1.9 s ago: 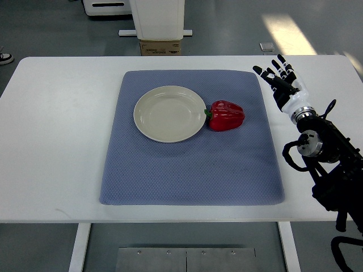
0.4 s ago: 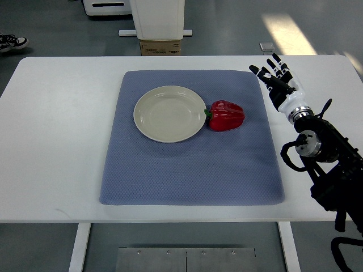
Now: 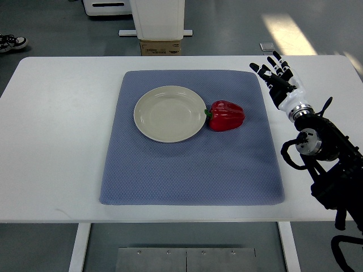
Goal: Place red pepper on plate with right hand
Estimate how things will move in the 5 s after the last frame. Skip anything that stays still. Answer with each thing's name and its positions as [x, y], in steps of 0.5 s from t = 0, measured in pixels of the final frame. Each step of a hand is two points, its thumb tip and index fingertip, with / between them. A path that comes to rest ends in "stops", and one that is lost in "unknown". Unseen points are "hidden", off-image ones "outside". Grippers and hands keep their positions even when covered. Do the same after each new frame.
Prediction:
right robot hand: [251, 65]/[275, 52] [258, 63]/[282, 52] [256, 70]/[279, 58] [253, 70]/[276, 55] [245, 75]/[265, 42] [236, 89]/[243, 50] [227, 104]/[221, 59] [219, 122]/[204, 75] [219, 126]/[203, 86] [223, 129]/[206, 95] [223, 130]/[207, 101]

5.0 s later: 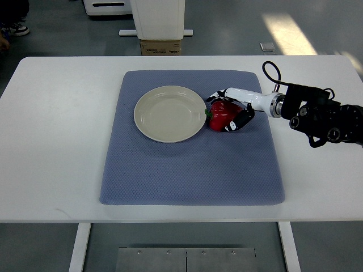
red bell pepper: [226, 116] [228, 111] [230, 106] [205, 97] [177, 88] [165, 89] [166, 100] [170, 107] [173, 110] stops
right robot hand: [223, 130]/[206, 101] [225, 124]/[211, 97] [226, 118]/[216, 93] [200, 110]/[190, 84] [172, 101]/[162, 74] [159, 101]/[150, 74] [161, 111]/[153, 84] [165, 117]/[158, 92] [167, 121]/[160, 96] [170, 120]/[161, 89] [174, 103]/[174, 65]

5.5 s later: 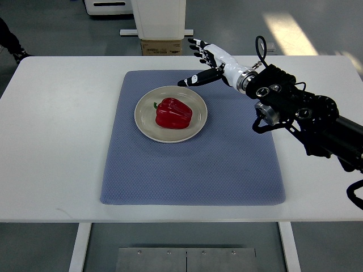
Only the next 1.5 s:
right robot hand: [179, 84]/[189, 40] [212, 74]/[227, 43] [245, 64]/[266, 46] [271, 56]/[296, 48]

